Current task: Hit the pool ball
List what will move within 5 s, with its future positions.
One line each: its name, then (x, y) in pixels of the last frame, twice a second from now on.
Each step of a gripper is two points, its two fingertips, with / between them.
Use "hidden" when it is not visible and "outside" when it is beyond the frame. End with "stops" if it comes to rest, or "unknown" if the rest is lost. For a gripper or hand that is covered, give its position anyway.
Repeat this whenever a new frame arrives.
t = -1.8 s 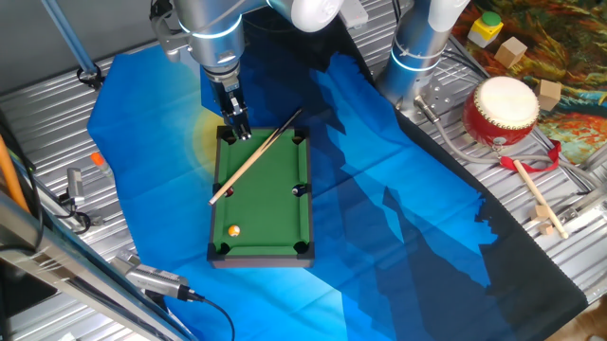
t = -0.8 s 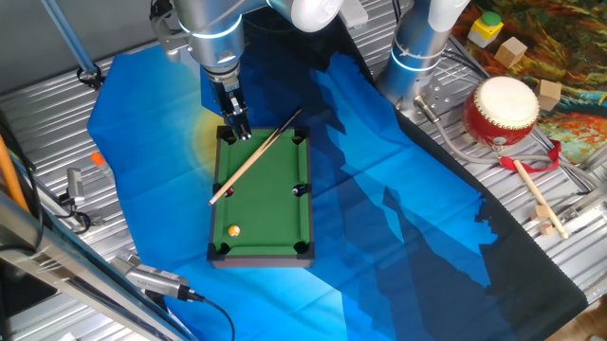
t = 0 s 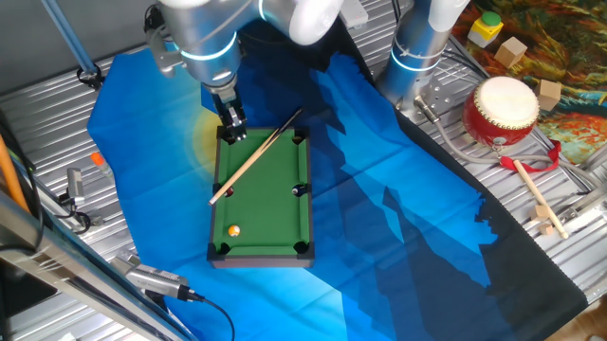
gripper: (240, 141)/(228, 116) (237, 133)/(233, 124) (235, 129)/(235, 129) (235, 129)/(235, 129) (236, 128)/(236, 128) (236, 128)/(236, 128) (236, 126)/(236, 126) (236, 126)/(236, 126) (237, 136)/(237, 136) (238, 148)/(238, 148) (240, 148)/(240, 148)

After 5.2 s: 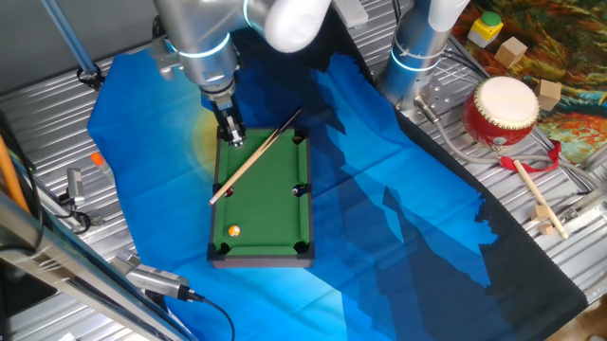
gripper: (239, 149)/(239, 149) (240, 151)/(240, 151) (240, 156)/(240, 156) (241, 160)/(238, 153) (245, 166)/(235, 151) (242, 165)/(238, 158) (242, 166)/(238, 157) (242, 168)/(237, 155) (242, 160)/(239, 153) stops

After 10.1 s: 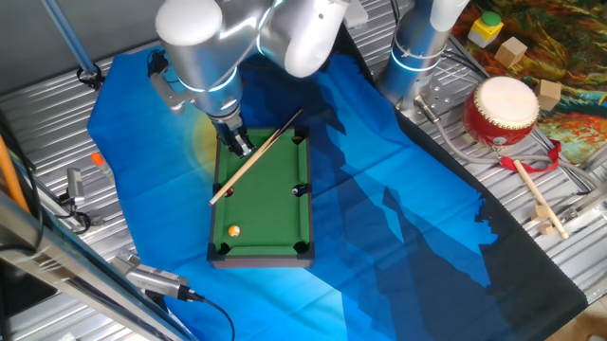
wooden pool cue with black handle: (256, 156) (256, 156) (256, 156) (256, 157) (256, 158) (260, 156) (261, 164) (258, 171) stops
gripper: (241, 158)/(241, 158) (245, 165)/(241, 160) (255, 173)/(246, 162) (257, 172)/(248, 161) (254, 171)/(248, 163) (254, 166)/(251, 162) (256, 172)/(252, 169) (253, 183)/(250, 180) stops

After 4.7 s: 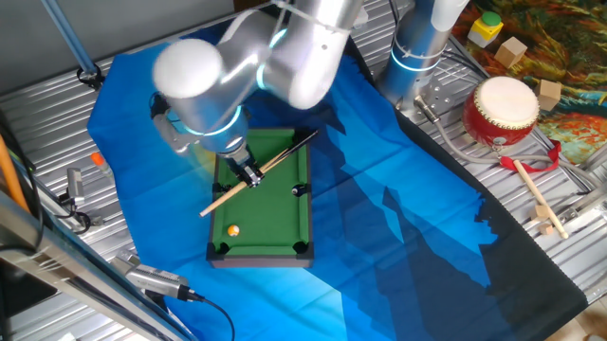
wooden pool cue with black handle: (259, 173) (261, 166) (263, 158) (263, 159) (264, 160) (264, 161) (268, 164) (272, 167) (276, 170) stops
gripper: (253, 183)/(250, 180) (253, 181)/(250, 178) (256, 167)/(253, 163) (255, 172)/(252, 169) (255, 172)/(252, 168) (255, 172)/(253, 168) (255, 172)/(252, 169) (259, 174)/(255, 171) (271, 181)/(268, 178) stops

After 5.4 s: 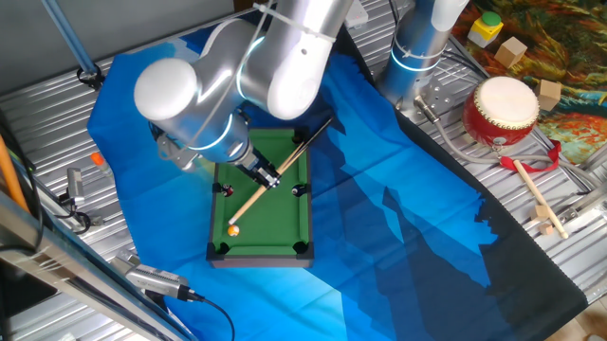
wooden pool cue with black handle: (281, 171) (279, 171) (278, 171) (277, 172) (274, 174) (261, 181) (248, 189) (226, 190) stops
gripper: (274, 183)/(270, 180) (274, 183)/(270, 180) (276, 178)/(272, 176) (278, 174)/(274, 172) (263, 194)/(260, 191) (240, 201)/(237, 197) (240, 201)/(236, 198) (244, 203)/(234, 193) stops

